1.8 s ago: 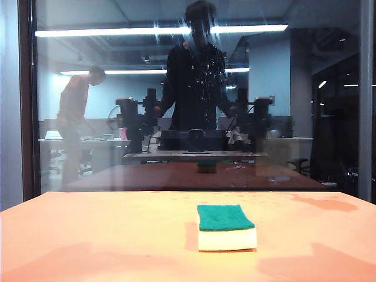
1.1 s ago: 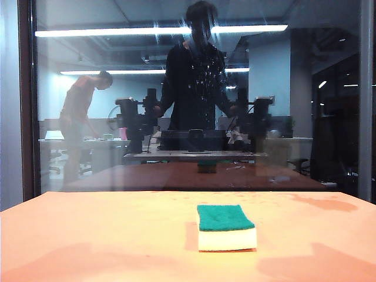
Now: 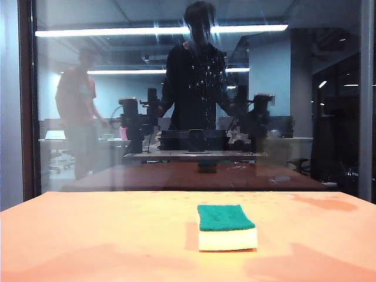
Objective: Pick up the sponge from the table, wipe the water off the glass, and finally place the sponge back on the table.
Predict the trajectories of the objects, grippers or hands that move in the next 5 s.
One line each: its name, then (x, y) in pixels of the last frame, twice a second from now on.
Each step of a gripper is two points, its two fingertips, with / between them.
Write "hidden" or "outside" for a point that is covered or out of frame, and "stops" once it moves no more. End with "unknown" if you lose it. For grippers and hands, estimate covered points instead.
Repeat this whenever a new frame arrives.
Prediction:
green and yellow sponge: (226, 227) (226, 227) (226, 227) (226, 227) (226, 227) (226, 227) (226, 227) (226, 227) (222, 227) (211, 200) (208, 148)
robot's left gripper: outside outside (5, 111)/(5, 111) (6, 128)/(6, 128) (6, 130)/(6, 130) (6, 130)/(6, 130) (6, 130)/(6, 130) (6, 130)/(6, 130) (6, 130)/(6, 130) (6, 130)/(6, 130) outside
robot's right gripper: outside outside outside (313, 81)/(340, 105) (260, 152)/(303, 185) (229, 176)/(269, 206) (209, 196)/(250, 223) (216, 222)/(241, 236) (223, 229)/(224, 229) (210, 196)/(211, 196) (207, 143)/(208, 143)

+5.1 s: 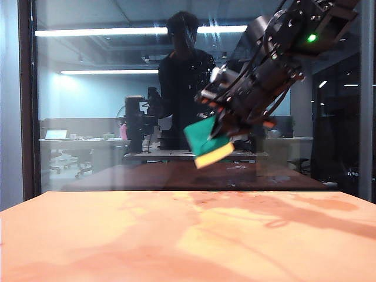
green and yellow sponge: (208, 142) (221, 105) (234, 68) (233, 56) (225, 71) (225, 111) (218, 72) (210, 57) (203, 81) (201, 106) (207, 79)
robot's right gripper: (209, 139)/(210, 140) (239, 106)/(239, 106) (237, 62)/(237, 62) (233, 37)/(233, 37) (225, 64)/(226, 64) (223, 113)/(224, 113) (218, 80)/(218, 80) (215, 41)/(216, 41) (198, 100)/(198, 100) (202, 102)/(202, 102) (211, 36)/(212, 35)

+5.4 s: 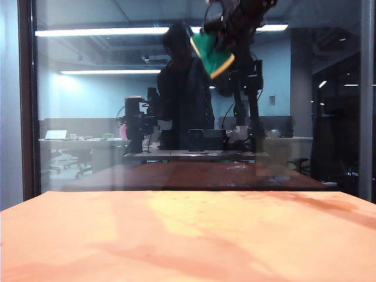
green and yellow sponge: (212, 54) (214, 90) (217, 104) (220, 71) (222, 45) (218, 85) (216, 87) (223, 58) (237, 33) (263, 12) (299, 0)
robot's right gripper: (212, 48)/(213, 48) (214, 91)/(214, 91) (217, 105)/(218, 105) (219, 66)/(219, 66) (222, 35)/(222, 34) (218, 91)/(218, 91) (215, 99)/(216, 99) (224, 47)/(224, 47) (231, 27)/(232, 27) outside outside

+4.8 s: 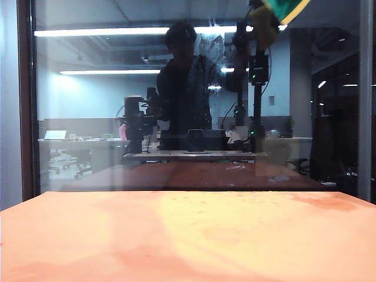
green and yellow sponge: (283, 0) (318, 6) (318, 40) (284, 92) (241, 130) (222, 173) (221, 213) (209, 228) stops
robot's right gripper: outside outside (322, 38)/(323, 38) (286, 85)/(287, 86) (241, 126)/(241, 127) (222, 168)/(223, 169) (216, 199)/(228, 209) (215, 187)/(231, 198) (233, 159)/(234, 160) (298, 92)/(299, 92) (364, 48)/(365, 49)

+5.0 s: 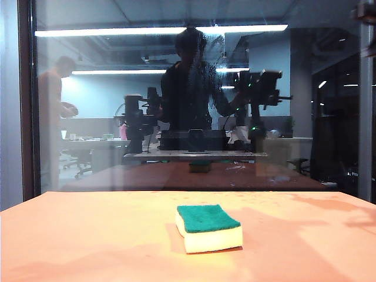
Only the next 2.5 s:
robot's right gripper: (364, 49)/(364, 49) outside outside outside outside outside

